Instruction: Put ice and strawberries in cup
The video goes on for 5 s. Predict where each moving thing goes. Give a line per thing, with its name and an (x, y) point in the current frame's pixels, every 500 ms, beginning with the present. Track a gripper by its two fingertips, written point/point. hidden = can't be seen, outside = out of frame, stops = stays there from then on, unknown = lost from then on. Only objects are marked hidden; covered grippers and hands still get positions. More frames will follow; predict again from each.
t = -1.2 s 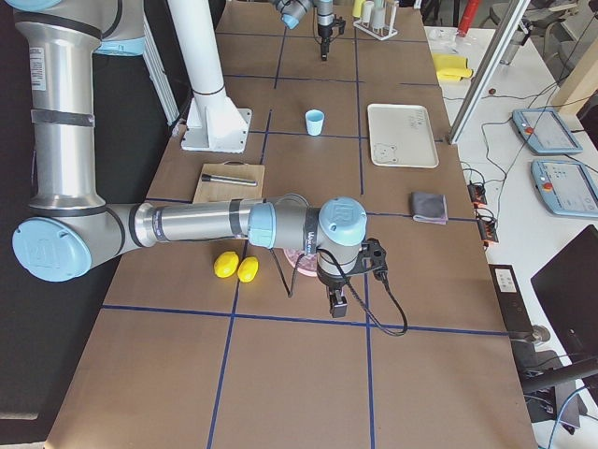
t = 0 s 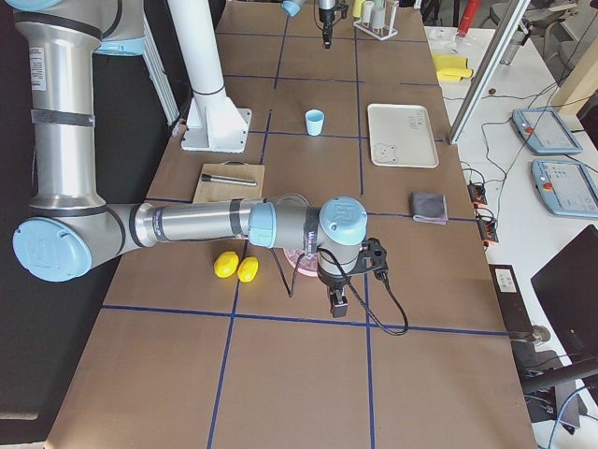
small red strawberry: (327, 47) (323, 44) (318, 41) (316, 53) (317, 77) (317, 89) (317, 98) (317, 107) hidden hidden hidden
robot's left gripper: (326, 50)/(325, 53) (322, 28)/(321, 31) (319, 26)/(318, 30) (315, 55)/(315, 59) (316, 78)/(316, 82) (317, 99)/(317, 103) (315, 105)/(315, 109) (315, 101)/(315, 112) (315, 97)/(315, 110) (324, 70)/(320, 82) (343, 33)/(336, 44)
robot's right gripper: (327, 277)/(334, 310) (326, 278)/(334, 311) (324, 280)/(331, 314) (319, 286)/(325, 321) stops

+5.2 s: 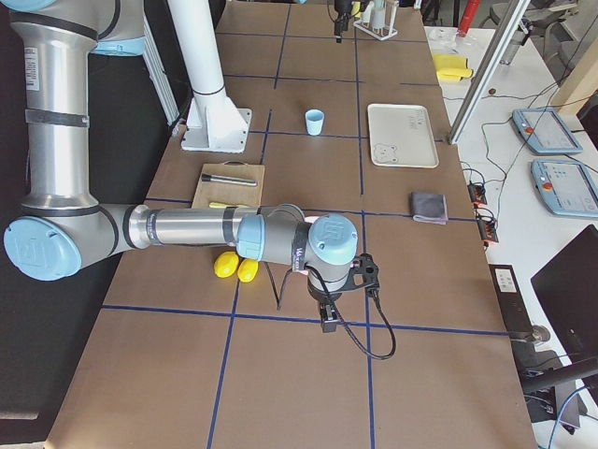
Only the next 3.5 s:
robot's left gripper: (349, 18)/(342, 28) outside/(348, 1) outside outside stops

